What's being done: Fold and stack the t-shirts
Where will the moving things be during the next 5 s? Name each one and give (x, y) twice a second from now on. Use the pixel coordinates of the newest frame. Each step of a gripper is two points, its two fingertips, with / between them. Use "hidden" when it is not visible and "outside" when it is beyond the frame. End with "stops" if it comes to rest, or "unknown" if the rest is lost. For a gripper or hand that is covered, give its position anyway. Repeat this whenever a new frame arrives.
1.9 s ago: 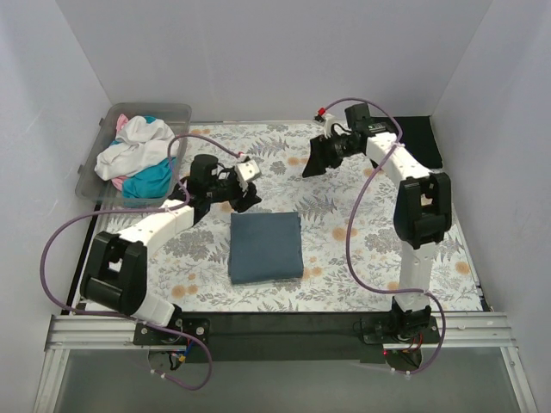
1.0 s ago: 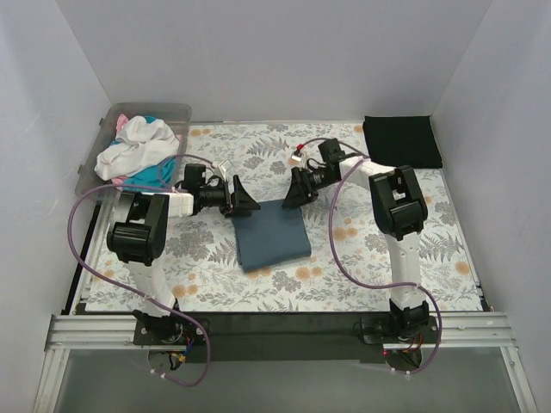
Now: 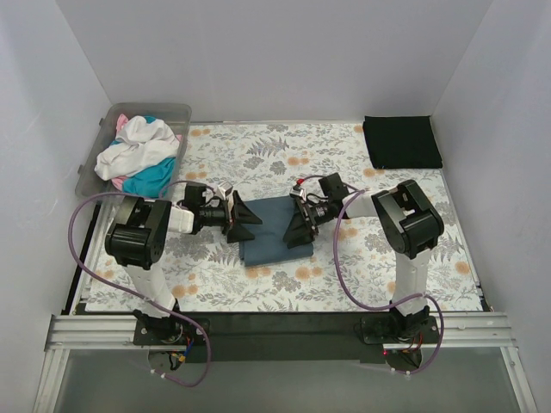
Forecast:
folded slate-blue t-shirt: (275, 231) (273, 222) (274, 221) stops
robot's left gripper: (253, 236)/(262, 221) (251, 222)/(258, 212) (255, 252)/(264, 237) (252, 212)/(263, 213) (294, 242)/(297, 253) (308, 246)/(309, 255) (308, 247)/(308, 248) (313, 232)/(314, 236) (309, 235)/(311, 245) (306, 241)/(307, 248) (307, 238)/(307, 240)
robot's right gripper: (282, 240)/(287, 246) (278, 227)/(281, 226) (279, 248)/(283, 252) (299, 219)/(307, 212) (331, 224)/(350, 230) (328, 226)/(346, 236) (324, 224)/(339, 236) (313, 220)/(326, 234) (319, 212)/(332, 227) stops

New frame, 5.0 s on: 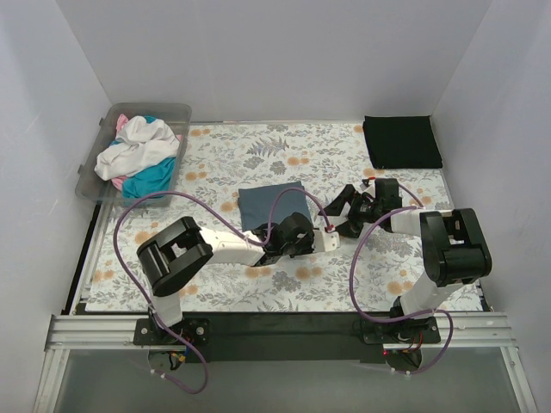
folded slate-blue t-shirt: (275, 217) (274, 216) (274, 215) (274, 215) (294, 199) (315, 182) (336, 166) (358, 144) (369, 132) (376, 128) (382, 126)
robot's left gripper: (307, 238)/(307, 240) (307, 231)/(307, 233) (307, 227)/(308, 229) (308, 228)/(308, 230) (306, 227)/(307, 229) (283, 189)/(298, 212) (262, 202)/(281, 227) (256, 205)/(276, 229) (256, 204)/(276, 229) (255, 207)/(274, 232) (255, 210)/(274, 235)
robot's right gripper: (319, 213)/(332, 229) (303, 215)/(314, 230) (295, 210)/(301, 220) (293, 203)/(299, 211) (292, 206)/(293, 207) (302, 188)/(302, 188) (349, 151)/(349, 151) (366, 126)/(366, 126) (372, 115)/(372, 115) (377, 113)/(377, 113) (386, 109)/(386, 109)

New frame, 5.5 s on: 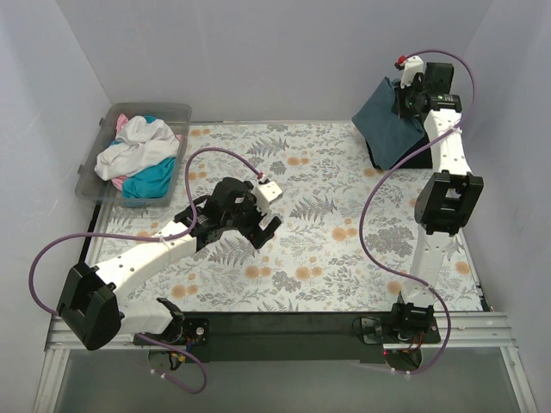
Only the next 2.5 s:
folded slate-blue t-shirt: (388, 124) (394, 128) (399, 132) (407, 142) stops
robot's left gripper: (255, 211)/(274, 235) (255, 214)/(274, 238) (254, 215)/(273, 240) (248, 210)/(269, 230) (232, 193)/(256, 200) (221, 210)/(246, 213)
robot's right gripper: (395, 109)/(395, 109) (403, 114)/(403, 114) (413, 120)/(414, 120) (410, 122)/(437, 117) (388, 135)/(414, 126) (367, 207)/(389, 200)

